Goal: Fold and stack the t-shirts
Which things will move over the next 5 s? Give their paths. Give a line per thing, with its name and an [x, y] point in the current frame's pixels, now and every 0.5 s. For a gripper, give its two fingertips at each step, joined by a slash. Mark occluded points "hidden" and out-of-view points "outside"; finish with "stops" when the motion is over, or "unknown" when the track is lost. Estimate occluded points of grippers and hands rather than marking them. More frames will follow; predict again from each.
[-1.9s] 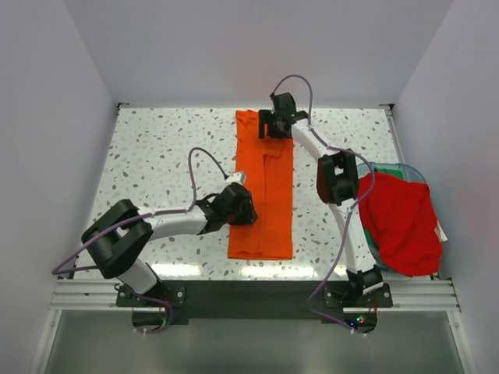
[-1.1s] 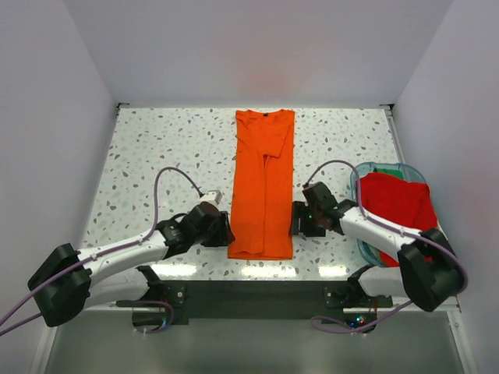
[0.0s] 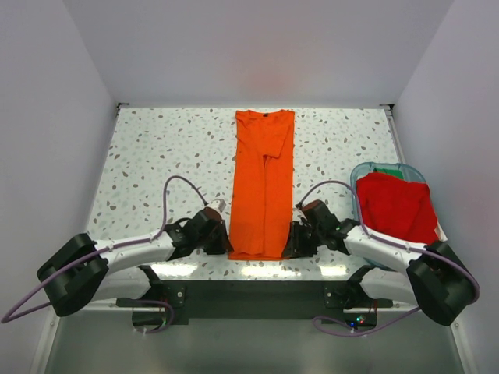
orange t-shirt: [263, 185] [264, 193] [265, 183] [265, 169] [265, 164] stops
robot's left gripper: [231, 249]/[232, 249] [229, 256]/[229, 256] [245, 230]/[245, 230] [247, 185]/[247, 185] [242, 170]/[242, 170] [234, 162]/[245, 157] [253, 165]/[253, 165] [248, 167]/[248, 167] [246, 166]/[247, 166] [244, 162]/[249, 160] [246, 205]/[249, 204]
robot's right gripper: [282, 256]/[288, 257] [292, 265]/[292, 265] [286, 236]/[287, 236] [283, 190]/[284, 190] [283, 169]/[284, 169] [284, 164]/[297, 170] [272, 165]/[281, 168] [280, 163]/[286, 166] [287, 162]/[293, 167] [279, 178]/[286, 182] [282, 199]/[287, 202]

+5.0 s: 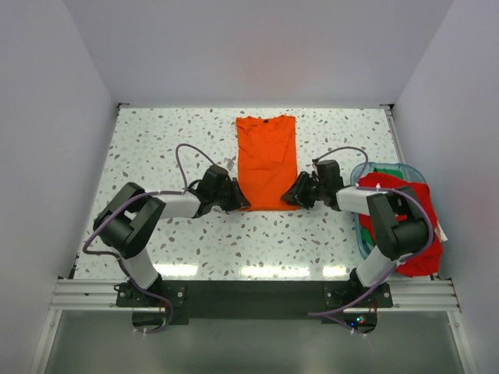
orange t-shirt: [267, 164] [273, 171] [273, 171] [273, 172] [272, 177] [271, 193] [271, 189] [270, 182] [270, 172] stops
robot's left gripper: [247, 205]/[249, 204] [242, 203]/[245, 202] [235, 216]/[244, 213] [245, 219]/[252, 217] [247, 217]/[247, 217] [239, 241]/[239, 241] [242, 226]/[242, 226] [245, 180]/[245, 180] [252, 139]/[254, 139] [232, 151]/[241, 147] [241, 144]/[251, 141]
robot's right gripper: [282, 198]/[287, 202] [292, 205]/[298, 209] [302, 210]/[311, 214] [301, 210]/[307, 213] [301, 212]/[301, 213] [299, 239]/[300, 239] [305, 232]/[305, 232] [300, 195]/[300, 195] [298, 152]/[302, 154] [298, 148]/[310, 155] [291, 149]/[300, 153]

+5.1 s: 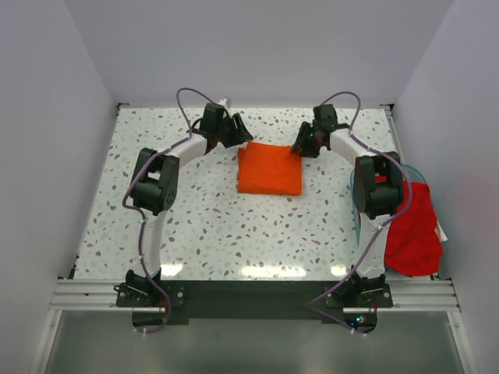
orange t-shirt: [270, 169] [270, 169] [270, 169] [269, 170] [267, 170] [263, 169] [260, 169] [260, 169] [260, 169] [260, 169] [244, 164]
robot's left gripper: [243, 142]/[252, 138] [245, 146]/[252, 143] [252, 141]/[252, 141] [245, 144]/[245, 144] [241, 143]/[241, 143] [234, 148]/[234, 148] [231, 146]/[231, 146] [227, 145]/[230, 144] [213, 145]/[227, 139] [223, 176]/[238, 172] [228, 170]/[228, 170]
robot's right gripper: [292, 151]/[300, 155] [292, 151]/[300, 155] [292, 151]/[300, 155] [292, 143]/[299, 146] [292, 150]/[297, 152] [290, 149]/[303, 155] [280, 169]/[292, 172] [278, 182]/[288, 184] [274, 179]/[290, 182] [277, 164]/[293, 167] [282, 172]/[298, 175]

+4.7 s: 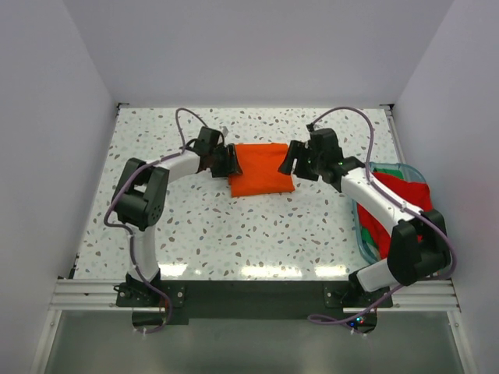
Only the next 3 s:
orange t-shirt: [260, 169] [230, 159] [189, 147] [155, 138] [144, 135] stops
robot's left gripper: [230, 175]/[241, 173] [207, 160]/[207, 160] [148, 145]/[148, 145] [129, 138]/[129, 138] [117, 134]/[127, 133] [109, 112]/[134, 101] [191, 152]/[217, 149]
robot's right gripper: [280, 170]/[296, 173] [284, 171]/[300, 174] [289, 180]/[304, 182] [290, 186]/[305, 187] [290, 187]/[305, 188] [290, 187]/[308, 188] [296, 188]/[315, 190]

